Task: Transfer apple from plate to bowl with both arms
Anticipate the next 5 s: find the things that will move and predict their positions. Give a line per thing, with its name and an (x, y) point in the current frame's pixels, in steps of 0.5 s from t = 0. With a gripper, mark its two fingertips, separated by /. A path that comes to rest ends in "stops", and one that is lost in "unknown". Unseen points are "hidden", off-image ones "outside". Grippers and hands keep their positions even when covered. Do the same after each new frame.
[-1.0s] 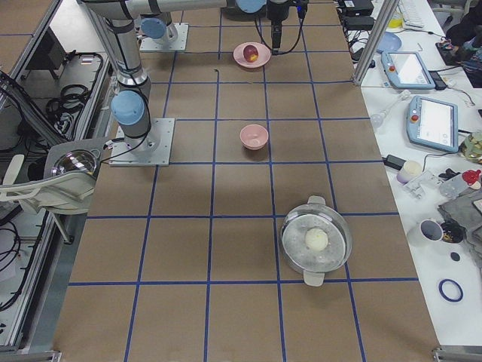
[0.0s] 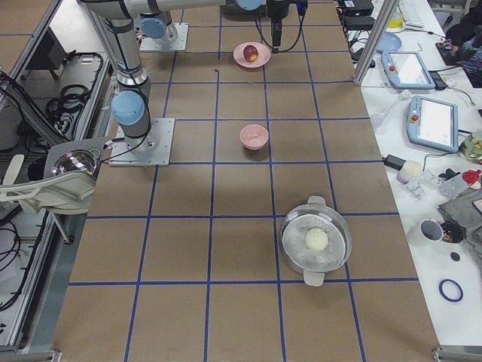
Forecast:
small pink bowl: (254, 137) (254, 137) (254, 137) (254, 137) (254, 137) (254, 137) (254, 137) (254, 137) (255, 138) (256, 134) (255, 119)
left gripper: outside outside outside outside outside outside (261, 37)/(261, 31) (260, 42)/(260, 36) (257, 53)/(256, 45) (256, 59)/(255, 50) (258, 56)/(257, 47)
right gripper: (276, 53)/(276, 48) (276, 53)/(276, 48) (276, 53)/(276, 48) (275, 53)/(275, 48) (275, 53)/(275, 48) (276, 57)/(276, 51) (272, 92)/(273, 87) (267, 126)/(268, 119) (263, 141)/(263, 135) (260, 147)/(260, 142) (259, 132)/(259, 127)

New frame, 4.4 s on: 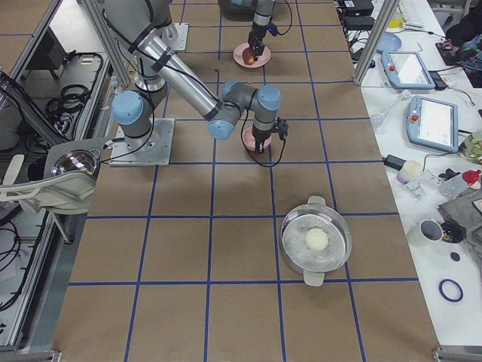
red-yellow apple: (249, 55) hidden hidden hidden hidden hidden (256, 81) (256, 87) (256, 93) stops
small pink bowl: (256, 138) (255, 123) (255, 109) (254, 94) stops
left gripper: (255, 60)/(254, 51) (257, 57)/(256, 48) (260, 53)/(259, 44) (262, 49)/(262, 41) (262, 60)/(261, 51) (262, 71)/(261, 62) (261, 83)/(260, 74) (261, 87)/(259, 78) (261, 85)/(259, 76) (262, 58)/(261, 52) (265, 24)/(265, 18)
right gripper: (260, 152)/(260, 146) (259, 136)/(259, 131) (258, 120)/(258, 116) (257, 105)/(257, 101) (260, 89)/(260, 85) (263, 74)/(263, 69) (267, 58)/(267, 53) stops

